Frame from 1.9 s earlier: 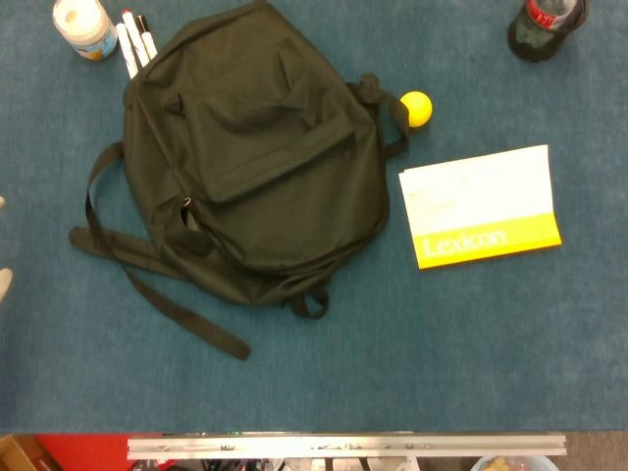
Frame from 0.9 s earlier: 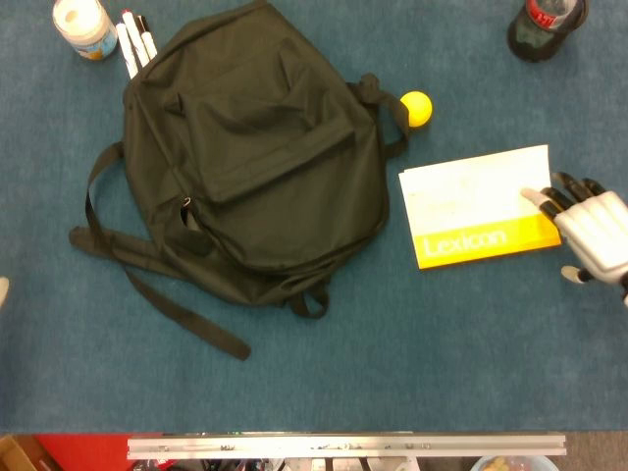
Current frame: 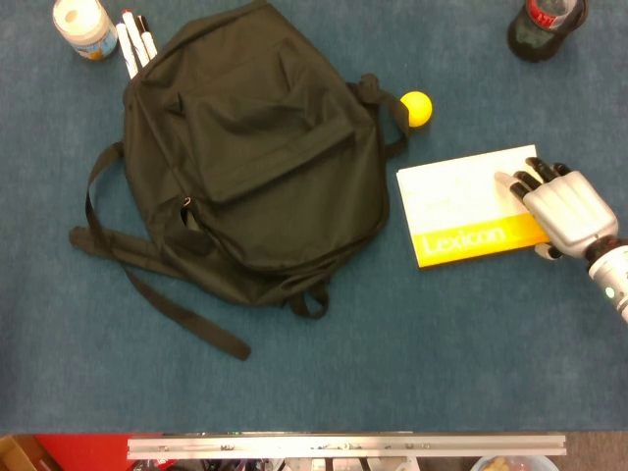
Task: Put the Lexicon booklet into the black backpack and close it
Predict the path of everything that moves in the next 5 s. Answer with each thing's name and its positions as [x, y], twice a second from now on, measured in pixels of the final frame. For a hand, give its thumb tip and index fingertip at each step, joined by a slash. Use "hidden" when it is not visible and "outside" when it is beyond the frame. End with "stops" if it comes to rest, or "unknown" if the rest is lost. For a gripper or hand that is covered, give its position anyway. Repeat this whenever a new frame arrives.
white and yellow Lexicon booklet: [476, 206] [472, 203] [452, 180] [447, 171] [453, 160] [477, 138] [561, 101] [605, 97] [609, 103] [616, 107] [624, 109]
left robot hand: outside outside outside outside outside [17, 277]/[20, 205] [117, 282]/[149, 225] [201, 286]/[252, 244] [219, 278]/[270, 232] [235, 274]/[285, 223] [256, 270]/[302, 214]
right robot hand: [538, 248]/[496, 176] [535, 244]/[494, 175] [514, 207]/[484, 170] [503, 188]/[488, 170] [502, 169]/[498, 162] [531, 141]/[528, 131] outside outside outside outside outside

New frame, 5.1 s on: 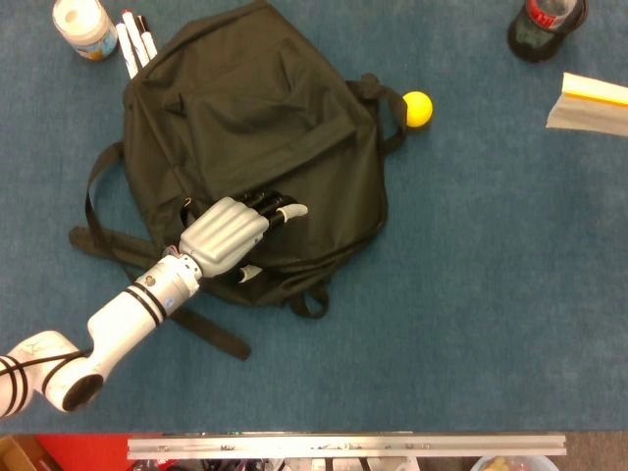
white and yellow Lexicon booklet: [625, 109] [625, 107] [614, 114] [536, 180] [446, 205] [432, 211] [417, 238] [404, 263] [389, 267] [368, 256] [357, 210]
left robot hand: [261, 269]/[305, 210] [283, 254]/[294, 234] [293, 227]/[289, 216] [267, 187]/[251, 179] [257, 176]/[238, 169] [255, 167]/[237, 158] [252, 160]/[235, 151] [253, 160]/[235, 152] [254, 165]/[237, 155] [254, 170]/[239, 160] [257, 180]/[242, 171]
right robot hand: outside outside outside [601, 186]/[596, 168] [506, 209]/[498, 196] [497, 203]/[490, 186] [484, 226]/[478, 207] [470, 250]/[466, 232] [453, 255]/[450, 237] [429, 247]/[428, 231] [418, 210]/[420, 199]

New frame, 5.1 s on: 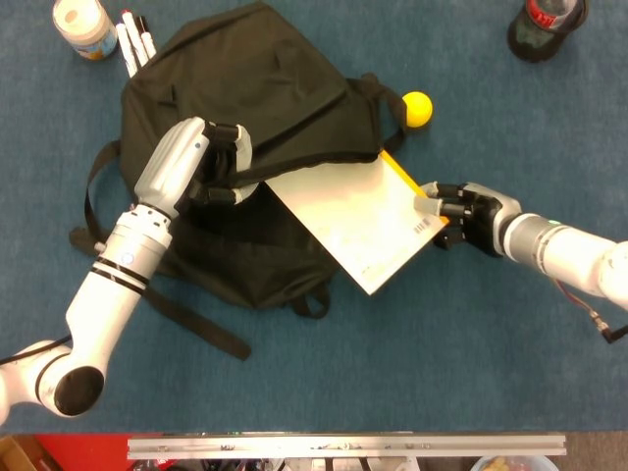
white and yellow Lexicon booklet: [355, 201] [351, 224] [331, 208] [312, 187] [307, 174] [304, 169] [290, 170] [281, 165] [281, 164] [282, 168] hidden
left robot hand: [257, 183]/[242, 173] [256, 180]/[241, 169] [260, 194]/[249, 181] [261, 205]/[249, 192] [261, 212]/[247, 200] [259, 224]/[245, 210] [253, 224]/[239, 212] [251, 225]/[237, 212] [251, 222]/[238, 209] [258, 238]/[252, 223] [260, 261]/[275, 199]
right robot hand: [416, 203]/[418, 192] [410, 230]/[413, 219] [394, 216]/[397, 207] [372, 197]/[375, 189] [376, 185]/[371, 178] [378, 183]/[372, 172] [370, 190]/[366, 177] [369, 195]/[364, 173] [398, 209]/[379, 177] [465, 208]/[437, 166] [526, 190]/[499, 140]

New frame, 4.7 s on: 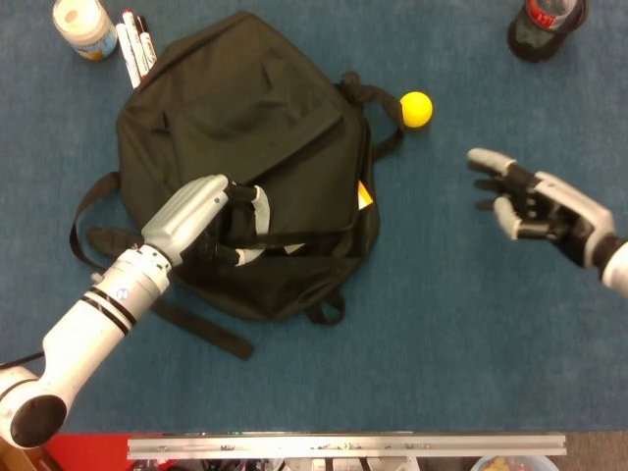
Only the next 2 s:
left robot hand: [263, 249]/[261, 234] [258, 269]/[285, 177] [247, 251]/[271, 158] [224, 229]/[242, 136] [172, 196]/[176, 101]
right robot hand: [498, 202]/[470, 155] [545, 183]/[519, 131] [556, 188]/[529, 132] [584, 179]/[557, 119] [621, 169]/[605, 103]

